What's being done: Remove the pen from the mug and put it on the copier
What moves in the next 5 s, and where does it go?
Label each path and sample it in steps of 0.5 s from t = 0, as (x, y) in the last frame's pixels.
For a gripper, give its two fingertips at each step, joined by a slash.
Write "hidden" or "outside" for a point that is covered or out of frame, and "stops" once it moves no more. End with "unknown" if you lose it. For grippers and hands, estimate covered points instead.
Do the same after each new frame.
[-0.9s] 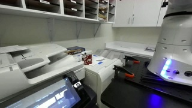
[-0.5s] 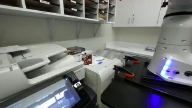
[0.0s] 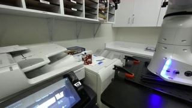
brown pen with black cap: (87, 58) (87, 58) (87, 58) (87, 58) (87, 58) (87, 58) (87, 57) (87, 55) (86, 48) (86, 44) (85, 49)
gripper: (115, 10)/(106, 8) (104, 30)/(95, 29) (99, 41)/(94, 41) (95, 47)/(89, 47) (92, 52)/(85, 52) (89, 54)/(84, 54) (86, 55)/(85, 55) (86, 54)/(85, 54) (87, 47)/(85, 47) (87, 38)/(85, 38) (85, 44)/(84, 44)

